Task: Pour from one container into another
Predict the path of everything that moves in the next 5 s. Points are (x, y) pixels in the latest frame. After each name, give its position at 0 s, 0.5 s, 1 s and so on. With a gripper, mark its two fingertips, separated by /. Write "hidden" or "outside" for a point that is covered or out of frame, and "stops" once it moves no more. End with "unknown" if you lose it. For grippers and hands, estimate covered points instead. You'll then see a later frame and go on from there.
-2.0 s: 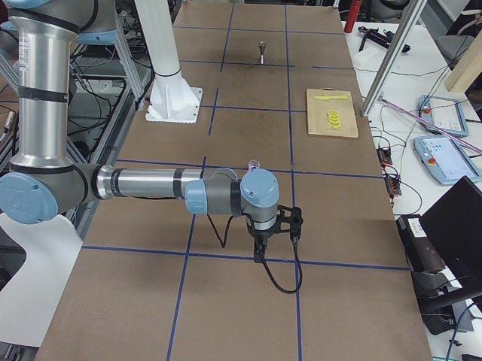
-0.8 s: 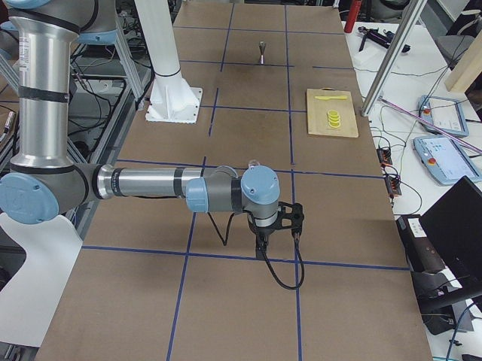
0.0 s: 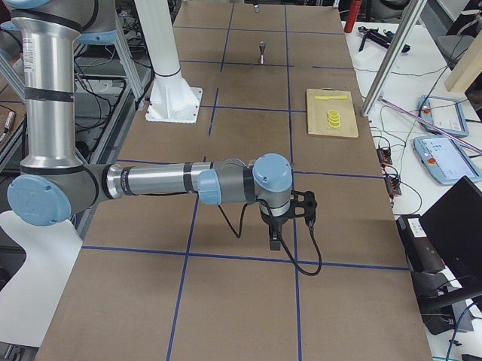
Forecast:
robot's left gripper: (257, 10)/(258, 14) (250, 29)/(252, 34) (246, 37)/(249, 43) (244, 43)/(247, 49) (250, 48)/(252, 54) (254, 50)/(256, 56) (255, 51)/(256, 58) (256, 51)/(257, 59) (257, 50)/(259, 58) (259, 49)/(261, 57) (262, 50)/(264, 58)
robot's right gripper: (276, 218)/(276, 245) (279, 215)/(276, 242) (279, 213)/(277, 239) (279, 195)/(278, 222) (277, 186)/(277, 212) (266, 171)/(265, 195) (262, 163)/(261, 186) (260, 155)/(258, 178) (257, 152)/(255, 173) (251, 152)/(249, 173) (249, 152)/(247, 173)

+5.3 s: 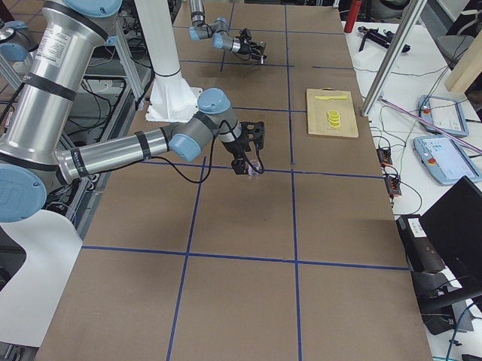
steel jigger: (262, 53) (262, 53) (262, 52) (262, 51) (263, 50) (264, 48) (265, 46) stops
robot's left gripper: (264, 51)/(266, 58) (265, 51)/(267, 57) (266, 52)/(268, 57) (267, 53)/(268, 56) (268, 51)/(268, 53) (270, 49)/(271, 51) stops
robot's right gripper: (249, 152)/(246, 173) (248, 152)/(245, 173) (247, 153)/(245, 174) (247, 154)/(245, 174) (247, 154)/(245, 174) (244, 154)/(243, 173) (246, 146)/(245, 163) (245, 146)/(246, 162) (250, 152)/(250, 166) (253, 154)/(253, 168) (254, 158)/(254, 172)

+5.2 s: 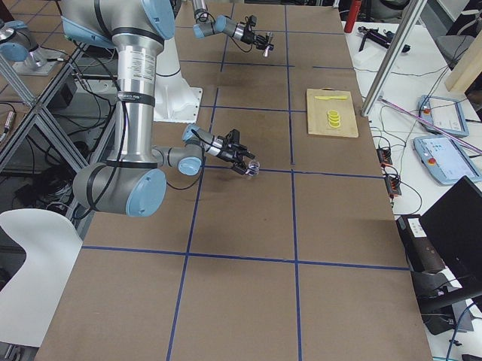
small clear glass cup: (254, 168) (254, 168) (254, 168) (254, 168) (254, 168) (254, 168) (254, 168) (254, 168) (254, 167) (254, 167) (259, 157)
robot's right gripper: (255, 160)/(255, 174) (256, 160)/(256, 174) (256, 160)/(256, 174) (256, 161)/(256, 175) (257, 161)/(256, 175) (259, 162)/(258, 176) (259, 163)/(258, 177) (258, 163)/(258, 177) (259, 165)/(259, 176) (260, 165)/(260, 173) (263, 156)/(264, 164)

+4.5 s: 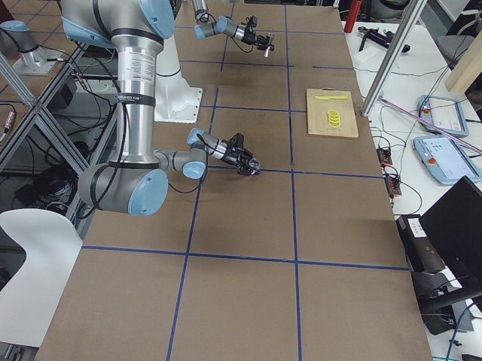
small clear glass cup: (254, 167) (258, 158) (263, 148) (267, 138) (269, 127) (271, 116) (272, 107) (273, 102) (272, 99) (272, 97) (272, 95)
steel jigger: (268, 44) (268, 52) (268, 60) (267, 67) hidden hidden hidden hidden hidden hidden (259, 99)
robot's left gripper: (274, 48)/(274, 50) (274, 50)/(274, 52) (275, 66)/(275, 68) (273, 73)/(272, 75) (268, 80)/(267, 82) (262, 87)/(260, 89) (261, 94)/(258, 96) (261, 99)/(259, 101) (263, 102)/(261, 104) (265, 105)/(262, 107) (266, 106)/(263, 108)
robot's right gripper: (260, 165)/(259, 173) (263, 156)/(264, 164) (266, 146)/(268, 153) (273, 138)/(276, 145) (278, 127)/(282, 132) (276, 115)/(281, 120) (275, 105)/(280, 109) (274, 100)/(280, 103) (274, 96)/(281, 98) stops

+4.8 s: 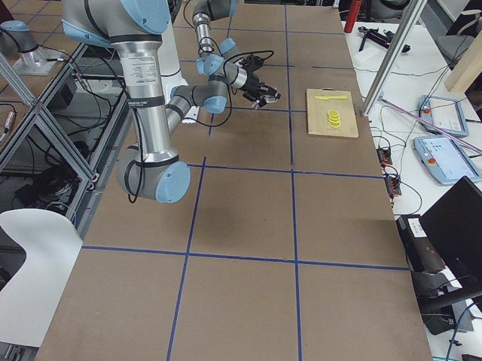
small clear glass cup: (272, 96) (272, 94) (272, 92) (272, 90) (272, 89) (272, 87) (272, 87) (272, 87) (273, 86) stops
robot's right gripper: (273, 96)/(280, 97) (273, 94)/(279, 95) (273, 91)/(280, 92) (273, 92)/(280, 91) (274, 90)/(281, 89) (273, 90)/(280, 87) (273, 90)/(279, 86) (273, 91)/(280, 86) (274, 91)/(280, 86) (275, 89)/(281, 83) (276, 87)/(282, 80)

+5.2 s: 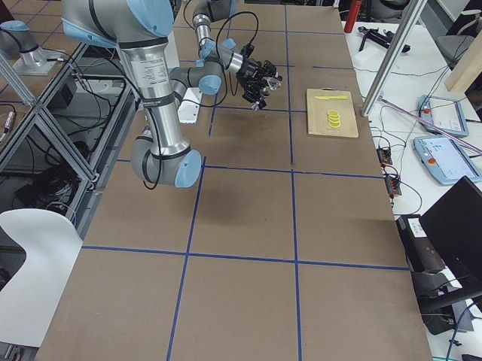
small clear glass cup: (274, 82) (274, 81) (275, 81) (277, 81) (279, 81) (281, 83) (284, 88) (284, 92) (281, 104) (279, 116) (276, 129)
steel jigger: (259, 100) (259, 100) (260, 100) (261, 98) (263, 97) (265, 95) (268, 91) (276, 78) (284, 66) (288, 56) (288, 45)
robot's left gripper: (265, 107)/(262, 109) (265, 107)/(262, 109) (265, 107)/(262, 109) (266, 106)/(263, 108) (269, 104)/(266, 106) (271, 102)/(268, 103) (274, 97)/(271, 99) (282, 86)/(279, 87) (291, 71)/(289, 73) (295, 60)/(294, 62) (296, 49)/(295, 51)
robot's right gripper: (276, 87)/(282, 80) (276, 87)/(282, 80) (276, 85)/(282, 78) (276, 84)/(282, 79) (278, 84)/(284, 80) (284, 84)/(289, 81) (287, 91)/(291, 92) (289, 92)/(291, 98) (287, 101)/(287, 108) (286, 119)/(284, 127) (283, 129)/(281, 137)

